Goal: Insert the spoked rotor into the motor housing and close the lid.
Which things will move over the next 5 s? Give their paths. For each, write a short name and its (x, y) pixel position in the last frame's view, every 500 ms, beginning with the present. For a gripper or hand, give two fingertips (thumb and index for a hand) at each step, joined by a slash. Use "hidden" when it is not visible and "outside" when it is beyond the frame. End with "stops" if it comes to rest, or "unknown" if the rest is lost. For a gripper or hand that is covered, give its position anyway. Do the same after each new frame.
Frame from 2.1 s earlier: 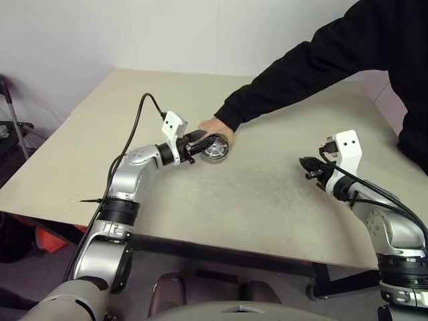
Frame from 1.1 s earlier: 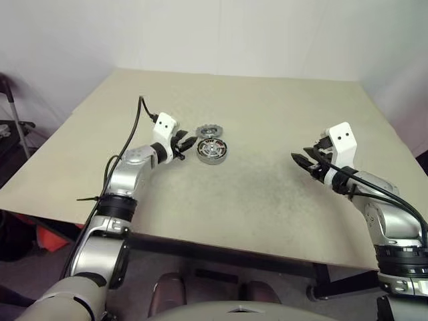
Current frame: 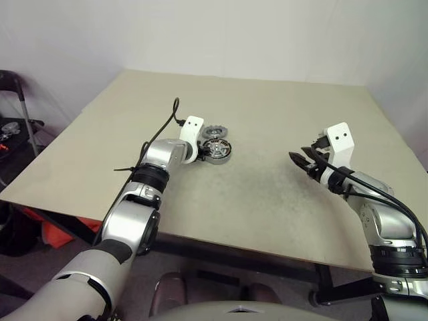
round motor housing with spoked rotor: (217, 151) (218, 153) (226, 157) (249, 167) (256, 177) (256, 178) (255, 178) (254, 177) (252, 176) (249, 172) (248, 173)
gray hinged lid: (215, 132) (224, 135) (238, 139) (268, 151) (278, 163) (278, 164) (278, 164) (277, 163) (275, 162) (273, 160) hidden
left gripper: (210, 150)/(201, 144) (210, 151)/(205, 145) (217, 153)/(214, 148) (241, 159)/(239, 155) (247, 165)/(246, 161) (250, 160)/(243, 152) (234, 153)/(227, 144) (227, 150)/(218, 142) (223, 149)/(215, 142) (221, 148)/(212, 141) (219, 147)/(210, 140)
right gripper: (289, 152)/(301, 147) (290, 151)/(302, 147) (290, 151)/(304, 147) (291, 151)/(305, 147) (295, 150)/(308, 147) (294, 150)/(307, 147) (293, 172)/(297, 159) (279, 191)/(281, 167) (270, 191)/(272, 167) (262, 186)/(261, 161) (261, 185)/(261, 161)

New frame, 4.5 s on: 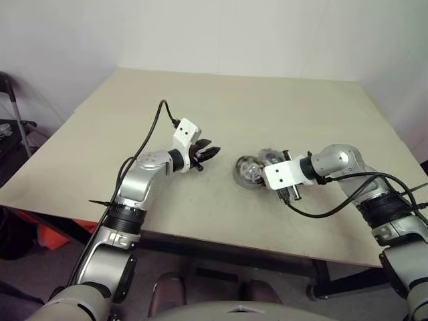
gray hinged lid: (273, 160) hidden hidden (274, 168) (276, 174) (280, 179) (280, 177) (281, 171) (268, 159) (260, 161) (265, 154)
left gripper: (221, 148)/(212, 141) (219, 147)/(210, 140) (217, 146)/(208, 139) (216, 145)/(208, 138) (218, 145)/(209, 138) (219, 145)/(210, 138) (217, 146)/(209, 139) (215, 145)/(207, 138) (215, 146)/(207, 138) (212, 144)/(203, 138) (211, 144)/(203, 137)
right gripper: (262, 186)/(261, 161) (261, 185)/(261, 161) (259, 185)/(260, 162) (262, 185)/(260, 159) (273, 182)/(273, 174) (280, 185)/(285, 189) (271, 171)/(282, 188) (275, 159)/(284, 179) (255, 146)/(266, 161) (254, 151)/(265, 164) (263, 146)/(277, 150)
human hand: outside outside outside outside outside outside outside outside outside (361, 114)/(350, 116) (270, 146)/(259, 144)

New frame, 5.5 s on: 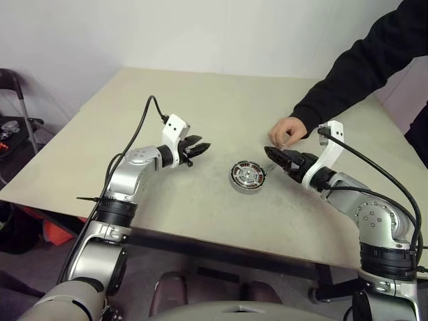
gray hinged lid: (277, 157) (279, 168) (282, 175) (281, 175) (282, 175) (280, 174) (280, 171) (276, 168) (267, 157) (259, 158) (257, 159)
right gripper: (264, 146)/(278, 151) (288, 137)/(308, 143) (300, 147)/(325, 145) (300, 169)/(319, 164) (303, 158)/(309, 179) (287, 168)/(296, 190) (283, 158)/(290, 181) (274, 151)/(283, 174) (264, 135)/(272, 154) (255, 135)/(267, 153) (253, 144)/(272, 147)
human hand: (284, 147)/(279, 146) (373, 123)/(367, 126) (427, 109)/(419, 114) outside outside outside outside outside outside outside outside

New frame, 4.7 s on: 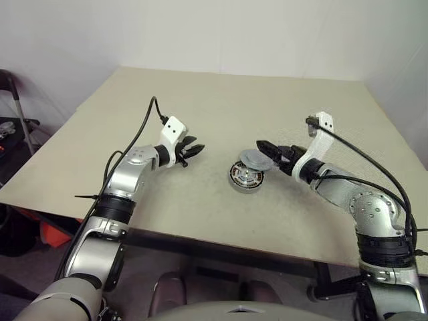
round motor housing with spoked rotor: (246, 177) (245, 177) (245, 177) (245, 177) (245, 177) (245, 179) (244, 183) stops
gray hinged lid: (257, 159) (256, 159) (254, 159) (253, 160) (254, 160) (252, 163) (247, 173) (245, 179) (244, 181) stops
left gripper: (205, 145)/(197, 138) (204, 146)/(196, 139) (203, 147)/(195, 140) (203, 147)/(195, 140) (203, 147)/(194, 140) (203, 147)/(194, 140) (202, 147)/(194, 140) (202, 147)/(193, 140) (201, 147)/(192, 140) (209, 149)/(201, 144) (223, 152)/(217, 151)
right gripper: (256, 141)/(274, 148) (250, 146)/(270, 146) (244, 151)/(265, 146) (241, 155)/(261, 150) (243, 156)/(261, 152) (242, 161)/(259, 154) (238, 173)/(252, 162) (236, 180)/(249, 166) (236, 183)/(248, 168) stops

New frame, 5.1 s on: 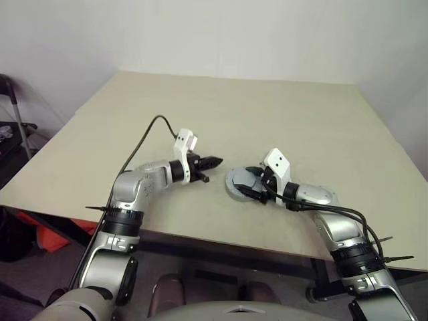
round motor housing with spoked rotor: (243, 185) (243, 186) (244, 186) (245, 187) (247, 188) (247, 187) (244, 186) (241, 185) (242, 178) (244, 158) (237, 131)
gray hinged lid: (243, 182) (244, 182) (244, 182) (245, 183) (247, 184) (247, 184) (244, 183) (241, 181) (242, 175) (243, 154) (237, 127)
left gripper: (223, 160)/(218, 159) (228, 167)/(223, 166) (233, 174)/(229, 174) (235, 177)/(231, 177) (236, 177)/(232, 178) (236, 177)/(232, 178) (231, 175)/(227, 176) (226, 173)/(222, 174) (219, 166)/(215, 167) (209, 146)/(205, 149) (208, 126)/(203, 139)
right gripper: (233, 185)/(245, 168) (234, 185)/(247, 167) (234, 185)/(249, 166) (243, 177)/(259, 157) (269, 161)/(276, 159) (267, 180)/(278, 190) (251, 181)/(263, 196) (241, 177)/(252, 193) (245, 171)/(254, 186) (248, 149)/(253, 166) (242, 122)/(246, 141)

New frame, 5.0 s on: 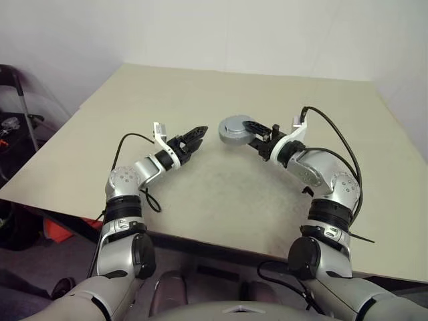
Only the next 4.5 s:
round motor housing with spoked rotor: (237, 131) (235, 135) (232, 138) (230, 143) (191, 143) (165, 144) (163, 146) stops
gray hinged lid: (237, 127) (234, 131) (231, 135) (229, 140) (191, 140) (165, 140) (163, 143) stops
left gripper: (208, 126)/(203, 139) (216, 128)/(210, 142) (224, 129)/(218, 145) (223, 133)/(218, 148) (185, 133)/(182, 149) (161, 133)/(159, 149) (182, 139)/(176, 146) (217, 147)/(205, 140) (230, 152)/(215, 138) (228, 149)/(213, 136)
right gripper: (242, 122)/(246, 141) (238, 126)/(243, 145) (235, 130)/(239, 148) (240, 125)/(247, 142) (252, 120)/(260, 136) (252, 124)/(261, 139) (262, 131)/(275, 140) (281, 138)/(300, 136) (286, 144)/(306, 137) (282, 147)/(302, 140)

